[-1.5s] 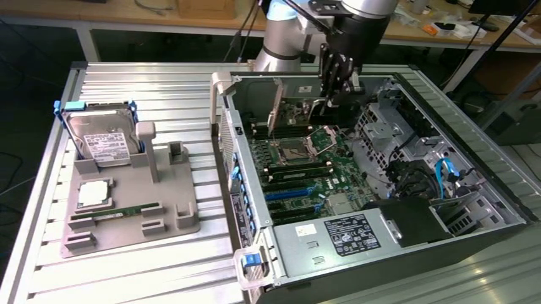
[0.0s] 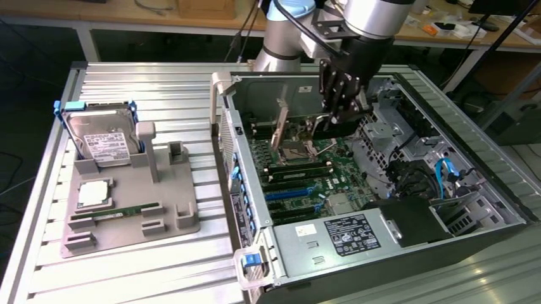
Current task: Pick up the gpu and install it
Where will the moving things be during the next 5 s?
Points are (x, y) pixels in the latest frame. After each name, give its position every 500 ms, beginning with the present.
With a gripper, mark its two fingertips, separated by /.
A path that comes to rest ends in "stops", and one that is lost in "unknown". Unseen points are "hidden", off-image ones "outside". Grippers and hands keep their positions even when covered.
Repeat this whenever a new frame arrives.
graphics card with metal bracket: (320, 126) (321, 132) (322, 138) (323, 145) (324, 151) (321, 155) (316, 159) (311, 161) stops
gripper: (326, 120)/(330, 126) (329, 126)/(333, 133) (328, 130)/(333, 137) (330, 137)/(334, 145) (329, 144)/(334, 152) (327, 149)/(331, 156) (320, 153)/(324, 161) (317, 155)/(321, 163) (316, 156)/(320, 163) (315, 157)/(319, 164) (313, 159)/(317, 166)

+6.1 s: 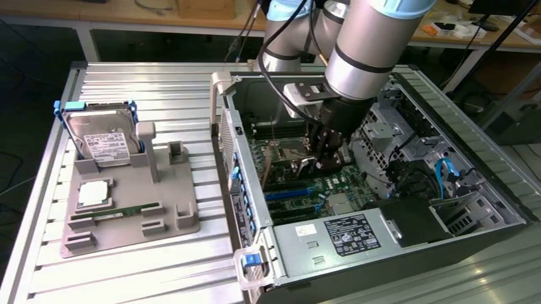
graphics card with metal bracket: (304, 165) (303, 167) (300, 169) (298, 170) (297, 171) (296, 172) stops
gripper: (311, 160)/(315, 168) (310, 162)/(313, 170) (306, 164)/(310, 172) (304, 165)/(308, 173) (303, 166)/(307, 173) (303, 166)/(307, 173) (302, 166)/(306, 174) (302, 167)/(305, 174) (301, 168)/(305, 175) stops

